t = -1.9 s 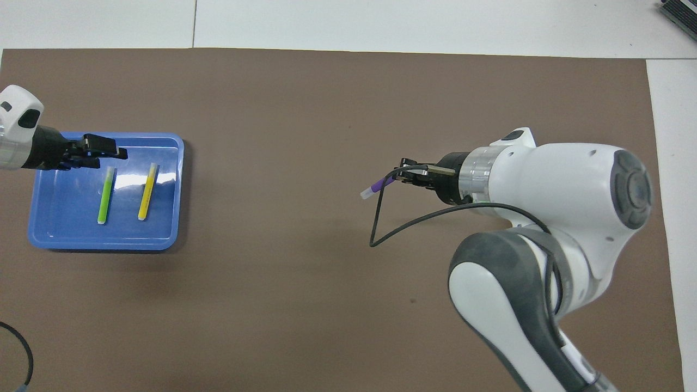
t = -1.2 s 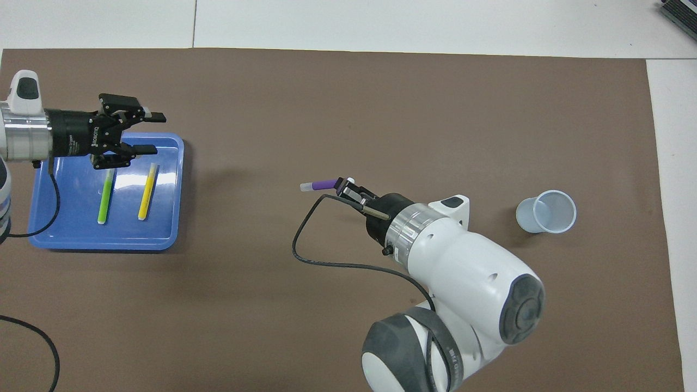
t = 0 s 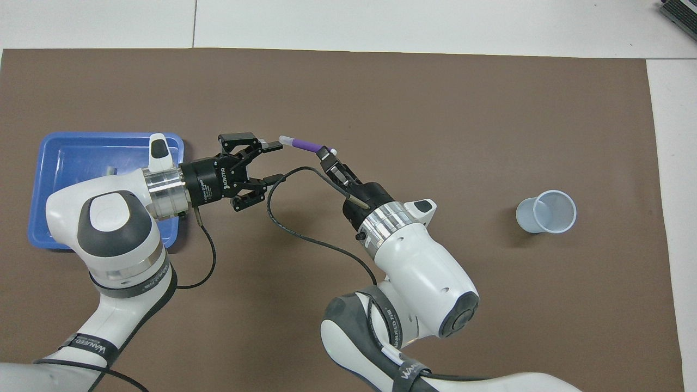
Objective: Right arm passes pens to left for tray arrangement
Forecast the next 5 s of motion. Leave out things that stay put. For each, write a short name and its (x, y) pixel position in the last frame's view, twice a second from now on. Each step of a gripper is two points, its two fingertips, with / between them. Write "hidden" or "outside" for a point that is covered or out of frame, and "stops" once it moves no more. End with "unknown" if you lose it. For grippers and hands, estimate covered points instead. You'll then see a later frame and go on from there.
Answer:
purple pen: (308, 146) (307, 144) (306, 143) (306, 143) (306, 143) (306, 143) (306, 142) (303, 145) (298, 161) (272, 176) (186, 198)
robot's left gripper: (278, 143)/(281, 173) (309, 151)/(313, 177) (303, 146)/(307, 167) (291, 131)/(297, 153) (299, 125)/(305, 147) (307, 131)/(311, 148) (308, 133)/(309, 141) (304, 133)/(306, 140) (303, 147)/(302, 153) (263, 171)/(259, 175) (190, 187)/(184, 189)
robot's right gripper: (325, 156)/(321, 152) (323, 153)/(319, 149) (323, 153)/(319, 149) (323, 153)/(319, 149) (323, 153)/(319, 149) (323, 153)/(319, 149) (323, 153)/(319, 149) (328, 159)/(313, 144) (378, 178)/(341, 165) (455, 203)/(414, 205) (533, 217)/(490, 231)

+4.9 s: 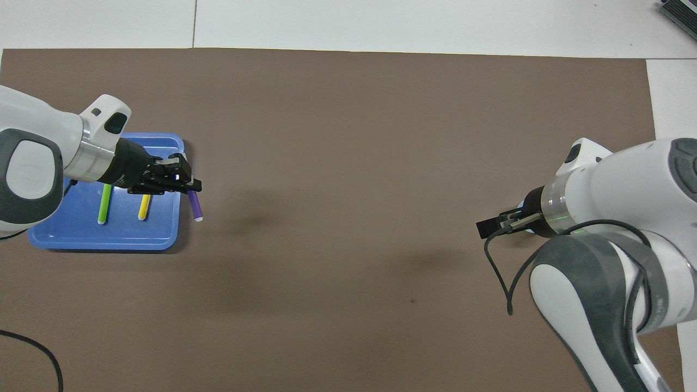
purple pen: (193, 198) (150, 198) (73, 199) (65, 197) (62, 192) (57, 189) (62, 187) (67, 186) (73, 186) stops
robot's left gripper: (200, 185)/(194, 188) (148, 192)/(141, 193) (80, 199)/(72, 199) (69, 196)/(61, 196) (66, 192)/(59, 191) (60, 189)/(53, 188) (66, 186)/(59, 186) (74, 184)/(67, 184) (90, 185)/(59, 184) (91, 181)/(53, 181) (85, 172)/(47, 172)
robot's right gripper: (524, 216)/(481, 229) (574, 211)/(532, 230) (578, 215)/(536, 233) (583, 197)/(538, 213) (576, 199)/(529, 210) (582, 200)/(535, 211) (594, 200)/(546, 209) (600, 204)/(549, 210) (626, 210)/(569, 217) (629, 211)/(572, 214) (659, 211)/(602, 209)

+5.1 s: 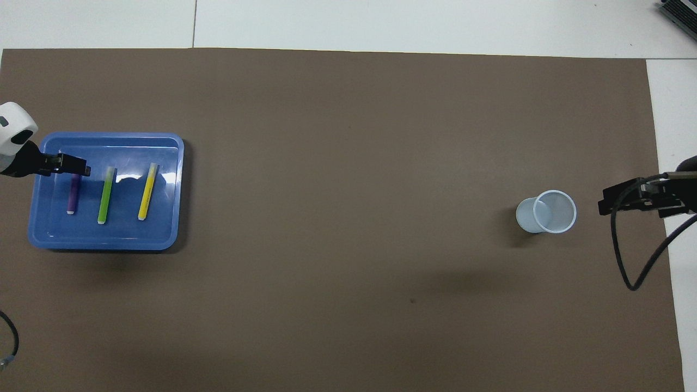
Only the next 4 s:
robot's left gripper: (84, 170)/(46, 171) (75, 154)/(35, 155) (74, 135)/(31, 138) (85, 126)/(37, 134) (53, 132)/outside (64, 146)/(0, 150) (78, 157)/(17, 160) (66, 156)/(4, 161) (63, 161)/outside

